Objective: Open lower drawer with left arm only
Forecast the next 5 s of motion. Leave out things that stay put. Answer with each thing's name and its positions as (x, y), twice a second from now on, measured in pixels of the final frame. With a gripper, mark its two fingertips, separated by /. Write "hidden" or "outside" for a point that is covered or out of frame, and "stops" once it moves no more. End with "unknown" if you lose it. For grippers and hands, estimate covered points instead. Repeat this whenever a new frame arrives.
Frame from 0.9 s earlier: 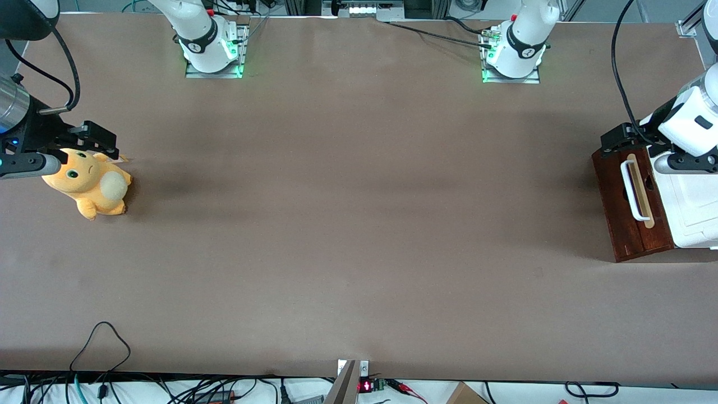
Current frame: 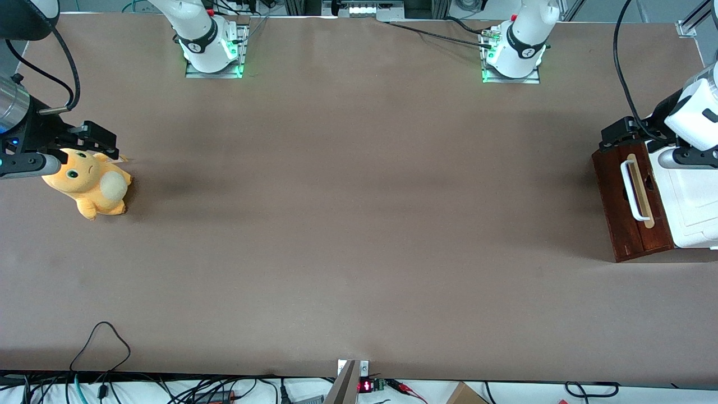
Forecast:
gripper: (602, 149)/(647, 149) (598, 147)/(642, 148) (604, 163)/(652, 157) (605, 176)/(645, 165) (610, 185)/(642, 174) (613, 192)/(637, 184) (623, 194)/(644, 186) (628, 193)/(644, 187) (634, 191)/(645, 187) stops

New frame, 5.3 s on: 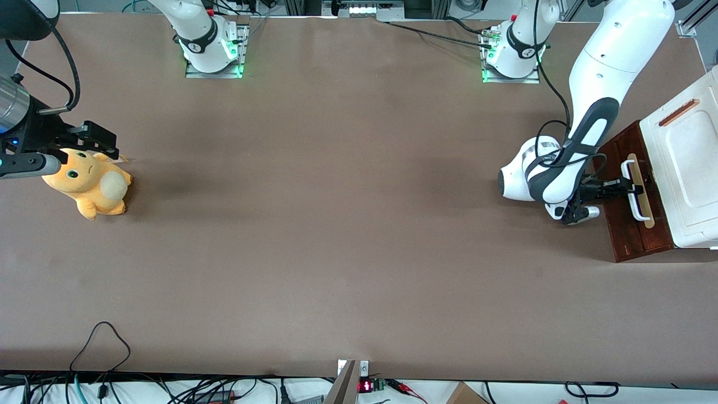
wooden drawer with white handle: (655, 190) (653, 190) (639, 191) (629, 192) stops
gripper: (639, 192)/(644, 190) (638, 192)/(643, 190) (620, 195)/(625, 193) (608, 197)/(613, 195) (594, 202)/(601, 199) (576, 209)/(598, 199) (552, 203)/(582, 192) (546, 179)/(589, 170) (570, 154)/(615, 149) (588, 147)/(633, 146) (585, 147)/(629, 146)

